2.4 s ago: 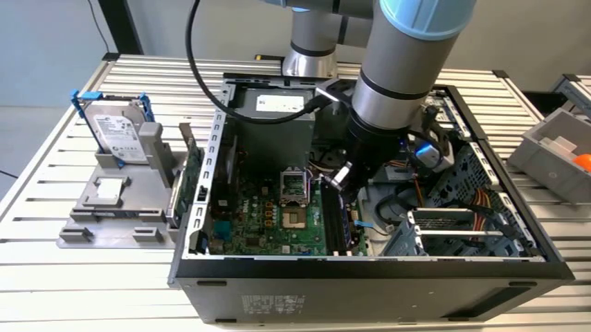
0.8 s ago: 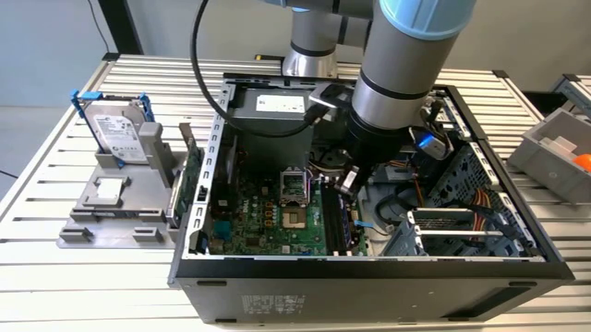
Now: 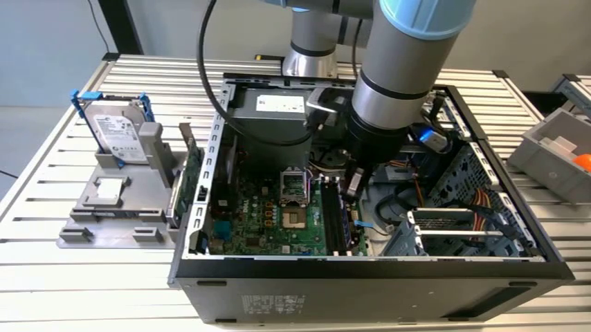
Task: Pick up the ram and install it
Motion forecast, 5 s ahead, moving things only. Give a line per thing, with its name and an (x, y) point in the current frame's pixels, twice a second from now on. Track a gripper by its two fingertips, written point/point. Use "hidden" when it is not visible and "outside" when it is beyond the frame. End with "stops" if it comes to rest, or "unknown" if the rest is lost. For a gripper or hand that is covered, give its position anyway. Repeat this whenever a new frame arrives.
gripper: (348, 199)/(348, 199) (348, 199)/(348, 199) (348, 199)/(348, 199) (348, 199)/(348, 199) (348, 200)/(348, 200) (347, 200)/(347, 200) (346, 203)/(346, 203) (346, 206)/(346, 206) (346, 206)/(346, 206) (345, 208)/(345, 208) (344, 211)/(344, 211)

